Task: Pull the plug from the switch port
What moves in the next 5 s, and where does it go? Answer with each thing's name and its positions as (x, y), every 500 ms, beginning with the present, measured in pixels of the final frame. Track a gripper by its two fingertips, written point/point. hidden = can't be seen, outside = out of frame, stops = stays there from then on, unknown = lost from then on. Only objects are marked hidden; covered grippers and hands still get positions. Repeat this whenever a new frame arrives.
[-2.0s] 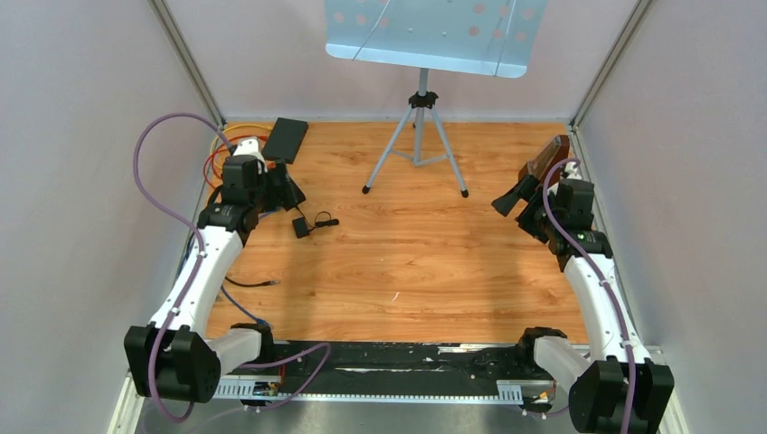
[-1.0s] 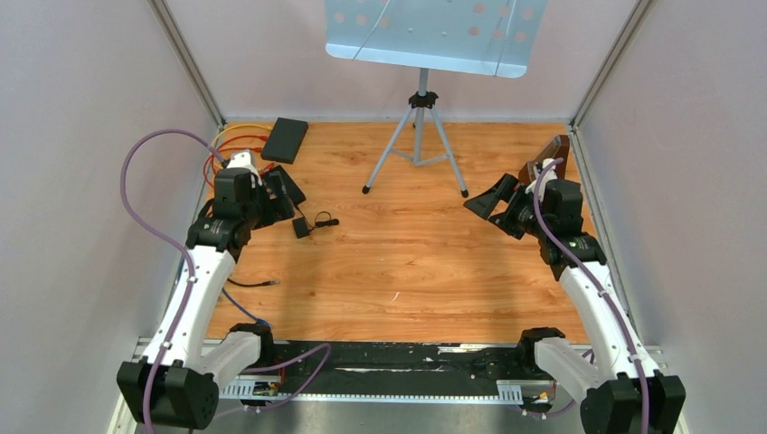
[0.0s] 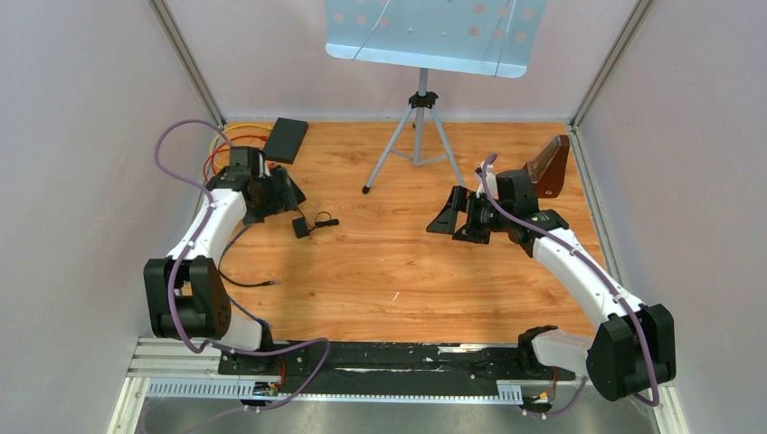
black network switch: (283, 187) (283, 187) (283, 187) (283, 187) (283, 187) (283, 187) (283, 187) (283, 187) (287, 189) (304, 195) (319, 202)
small black power adapter: (301, 227) (301, 227) (301, 227) (301, 227) (301, 227) (301, 227) (301, 227) (301, 229) (310, 235) (329, 243) (341, 253)
short black ethernet cable: (237, 246) (237, 246) (237, 246) (237, 246) (237, 246) (237, 246) (237, 246) (237, 246) (241, 248) (254, 254) (263, 260)
black ethernet cable: (217, 230) (217, 230) (217, 230) (217, 230) (217, 230) (217, 230) (217, 230) (217, 230) (220, 231) (230, 235) (241, 237)
blue ethernet cable: (243, 269) (243, 269) (243, 269) (243, 269) (243, 269) (243, 269) (243, 269) (243, 269) (245, 269) (252, 271) (260, 275)
blue ethernet cable: (216, 252) (216, 252) (216, 252) (216, 252) (216, 252) (216, 252) (216, 252) (216, 252) (218, 252) (226, 252) (235, 252)
robot's left gripper: (263, 219)/(294, 208) (241, 232)/(270, 218) (244, 232)/(272, 218) (256, 236)/(282, 223) (239, 218)/(270, 203) (216, 228)/(248, 208) (214, 233)/(245, 212) (212, 234)/(243, 212) (211, 238)/(242, 216) (215, 238)/(246, 217) (241, 228)/(271, 211)
robot's right gripper: (428, 228)/(453, 235) (430, 229)/(455, 236) (429, 231)/(454, 239) (413, 233)/(439, 240) (339, 223)/(367, 221) (304, 227)/(328, 216) (294, 216)/(316, 199) (297, 229)/(316, 212) (307, 233)/(321, 222) (329, 248)/(341, 237) (329, 246)/(355, 230)

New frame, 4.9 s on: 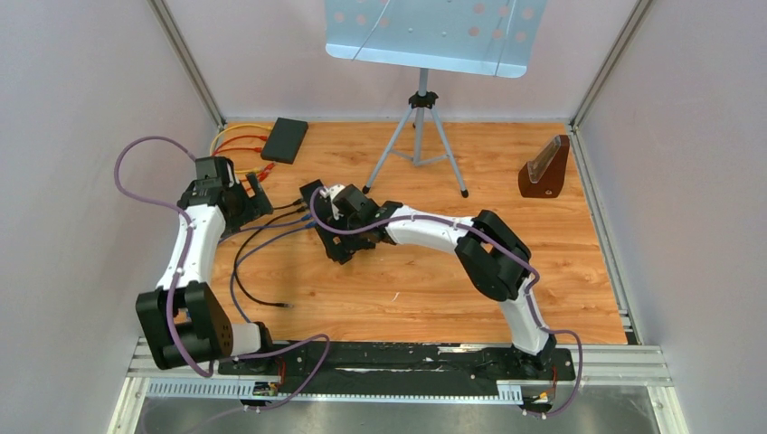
black network switch: (319, 201) (321, 206) (321, 206) (339, 223) (366, 233) (368, 233) (368, 233) (372, 235) (384, 234) (387, 230) (388, 227)
small black power adapter: (340, 253) (341, 254) (342, 254) (345, 257) (357, 272) (357, 272) (357, 272) (372, 269) (396, 267) (403, 266) (403, 266)
short black ethernet cable: (262, 260) (264, 260) (264, 260) (276, 280) (302, 286) (303, 287) (303, 287) (308, 289) (334, 293) (348, 289) (349, 288)
black ethernet cable: (241, 236) (242, 238) (242, 239) (252, 248) (275, 259) (276, 259) (276, 259) (282, 266) (291, 272) (295, 273) (298, 272)
blue ethernet cable: (260, 275) (260, 275) (260, 275) (268, 280) (287, 286) (288, 287) (288, 287) (293, 288) (303, 287) (308, 283) (308, 280)
blue ethernet cable: (235, 252) (236, 253) (236, 253) (251, 265) (276, 270) (277, 270) (277, 270) (283, 275) (296, 278) (300, 277) (302, 275)
robot's left gripper: (240, 228)/(269, 211) (249, 233)/(277, 216) (245, 228)/(273, 211) (251, 224)/(279, 209) (288, 215)/(317, 211) (273, 216)/(303, 215) (256, 236)/(284, 228) (282, 250)/(308, 242) (309, 261)/(334, 251) (307, 259)/(332, 249) (298, 253)/(325, 245)
robot's right gripper: (331, 252)/(356, 236) (303, 191)/(330, 179) (311, 205)/(332, 193) (331, 227)/(349, 215) (355, 236)/(376, 219) (362, 249)/(384, 241) (317, 288)/(332, 280) (337, 284)/(355, 276) (359, 273)/(379, 264) (354, 266)/(373, 253) (352, 263)/(373, 255)

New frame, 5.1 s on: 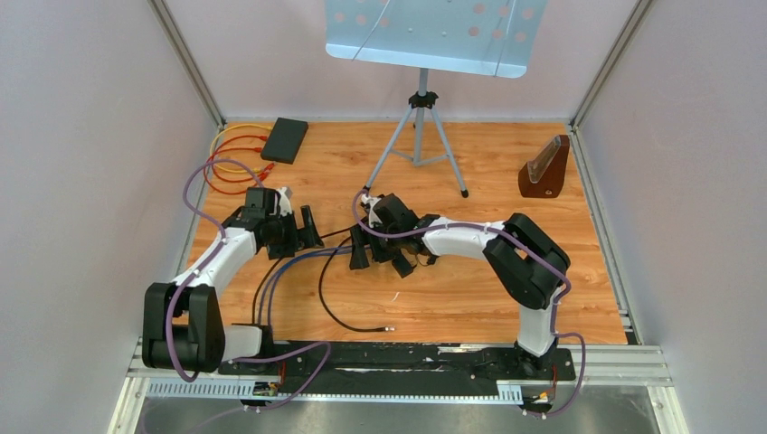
black network switch: (388, 227) (388, 216) (399, 217) (399, 217) (399, 217) (399, 217) (399, 217) (399, 217) (399, 217) (405, 218) (409, 218)
short black ethernet cable: (349, 288) (352, 286) (379, 289) (380, 289) (380, 289) (380, 289) (380, 289) (380, 289) (380, 289) (388, 292) (395, 294)
black ethernet cable: (298, 271) (302, 272) (315, 277) (320, 279) (329, 281) (327, 278) (327, 278) (327, 278) (327, 278) (333, 283) (338, 287)
blue ethernet cable: (308, 279) (312, 278) (321, 277) (321, 277) (321, 277) (321, 277) (321, 277) (321, 277) (321, 277) (327, 277) (332, 278)
blue ethernet cable: (303, 275) (307, 273) (317, 273) (318, 273) (318, 273) (318, 273) (318, 273) (318, 273) (318, 273) (325, 273) (328, 273)
robot's left gripper: (295, 253)/(323, 245) (315, 268)/(341, 263) (346, 281)/(373, 282) (345, 245)/(374, 254) (302, 234)/(336, 243) (297, 241)/(329, 243) (298, 252)/(329, 249) (302, 249)/(332, 245) (304, 255)/(334, 251) (322, 261)/(352, 260) (321, 270)/(352, 270)
robot's right gripper: (352, 267)/(374, 260) (355, 273)/(379, 269) (381, 277)/(407, 275) (381, 280)/(406, 277) (379, 282)/(404, 280) (376, 284)/(401, 284) (375, 284)/(400, 284) (375, 284)/(400, 284) (375, 286)/(400, 287) (378, 281)/(404, 284) (383, 279)/(410, 283)

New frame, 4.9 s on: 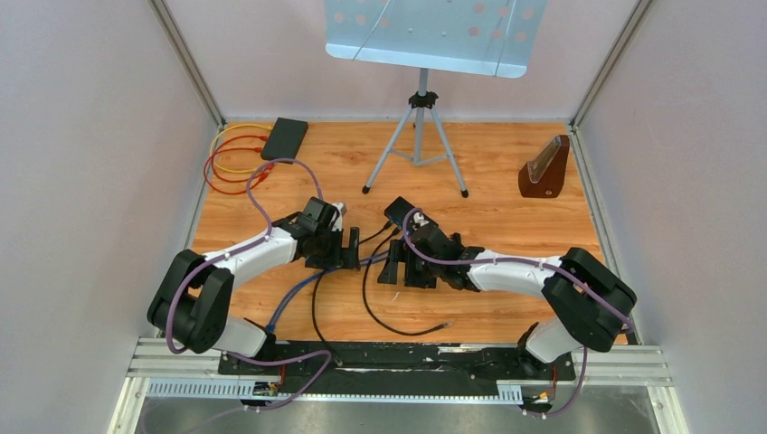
black network switch: (409, 218) (411, 218) (418, 216) (419, 216) (419, 216) (425, 214) (432, 213) (435, 213) stops
short black ethernet cable: (395, 294) (397, 294) (400, 294) (404, 293) (404, 293) (418, 293) (433, 293) (443, 292) (448, 292) (453, 292) (455, 291)
black ethernet cable: (338, 287) (340, 287) (344, 287) (348, 287) (348, 287) (363, 290) (381, 294) (392, 298) (402, 303) (411, 308) (414, 310)
blue ethernet cable: (332, 278) (334, 278) (341, 279) (342, 279) (342, 279) (359, 288) (378, 298) (392, 305) (406, 311) (419, 316) (425, 319)
blue ethernet cable: (328, 273) (330, 273) (336, 272) (339, 272) (337, 271) (349, 279) (362, 289) (374, 296) (392, 305) (410, 314) (418, 318)
robot's left gripper: (330, 267)/(359, 268) (307, 271)/(339, 271) (316, 286)/(348, 289) (313, 267)/(347, 270) (302, 263)/(334, 261) (313, 272)/(344, 268) (331, 286)/(361, 286) (384, 302)/(410, 304) (399, 319)/(425, 321) (358, 301)/(389, 302) (367, 290)/(396, 291)
robot's right gripper: (380, 279)/(406, 283) (383, 279)/(410, 283) (383, 279)/(410, 283) (383, 279)/(410, 283) (383, 279)/(410, 283) (383, 279)/(410, 284) (386, 279)/(413, 284) (397, 273)/(422, 283) (408, 284)/(434, 293) (411, 287)/(436, 293) (443, 264)/(469, 273)

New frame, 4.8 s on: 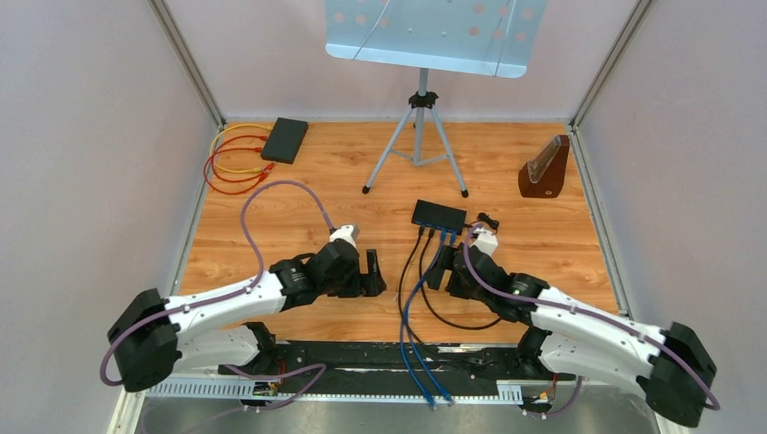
black network switch: (439, 217) (439, 217) (439, 217) (439, 217) (439, 217) (438, 218) (436, 220) (430, 231) (426, 246) stops
small black power adapter: hidden hidden (465, 252) (465, 252) (465, 252) (465, 252) (465, 252) (467, 258) (469, 267) (472, 269) (476, 270)
short black ethernet cable: (455, 291) (455, 291) (455, 291) (455, 291) (455, 291) (455, 291) (453, 291) (457, 300) (467, 313) stops
black ethernet cable: (416, 311) (411, 309) (406, 307) (398, 306) (391, 306) (391, 306) (389, 306) (395, 324) (406, 351) stops
blue ethernet cable: (425, 319) (425, 319) (424, 319) (424, 319) (424, 319) (424, 319) (423, 319) (435, 334) (453, 354) stops
blue ethernet cable: (418, 318) (417, 318) (416, 318) (416, 318) (416, 318) (415, 318) (414, 318) (416, 331) (421, 350) stops
robot's left gripper: (355, 287)/(386, 286) (388, 288)/(411, 291) (367, 288)/(386, 292) (350, 283)/(377, 295) (361, 252)/(391, 261) (391, 197)/(417, 201) (403, 205)/(424, 209) (399, 233)/(413, 234) (391, 239)/(416, 243) (380, 218)/(411, 223) (362, 225)/(394, 230)
robot's right gripper: (427, 276)/(455, 283) (452, 275)/(477, 286) (440, 291)/(466, 299) (434, 288)/(462, 295) (465, 222)/(491, 236) (456, 209)/(475, 221) (449, 214)/(466, 225) (435, 230)/(449, 235) (437, 227)/(464, 235) (447, 215)/(468, 230) (447, 265)/(460, 273)

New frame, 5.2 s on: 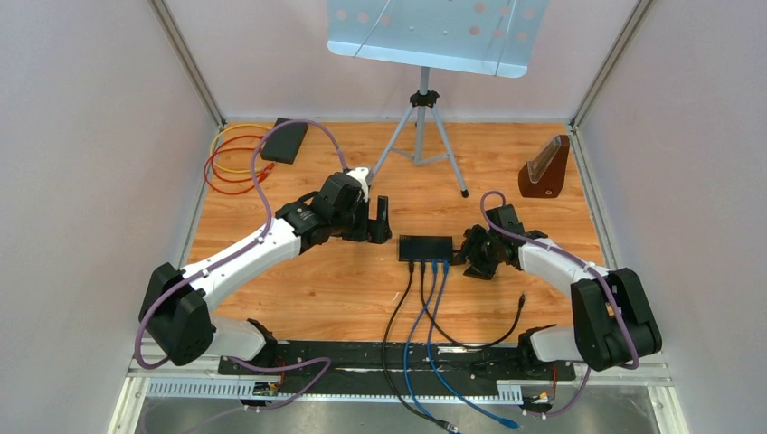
black network switch: (425, 248) (425, 248) (425, 248) (422, 253) (418, 261) (414, 266) (410, 271) stops
small black power adapter: (477, 270) hidden hidden hidden (495, 252) hidden hidden hidden hidden hidden hidden
black ethernet cable: (407, 355) (407, 355) (407, 355) (405, 358) (402, 364) (401, 367) stops
blue ethernet cable: (455, 356) (455, 356) (455, 356) (458, 359) (462, 365) (464, 368) stops
blue ethernet cable: (422, 352) (422, 352) (422, 352) (422, 356) (422, 361) (421, 364) stops
robot's left gripper: (360, 230)/(391, 234) (357, 233)/(388, 237) (378, 205)/(406, 222) (407, 234)/(422, 259) (409, 245)/(421, 269) (393, 257)/(409, 282) (370, 198)/(401, 217) (375, 227)/(403, 245) (390, 245)/(410, 270) (393, 256)/(408, 283) (392, 258)/(405, 285)
robot's right gripper: (453, 263)/(466, 272) (477, 252)/(492, 267) (469, 231)/(483, 246) (456, 229)/(469, 241) (436, 242)/(450, 252) (434, 242)/(460, 256) (460, 237)/(480, 256) (473, 240)/(488, 259) (470, 235)/(481, 253) (459, 252)/(467, 270) (448, 257)/(458, 276)

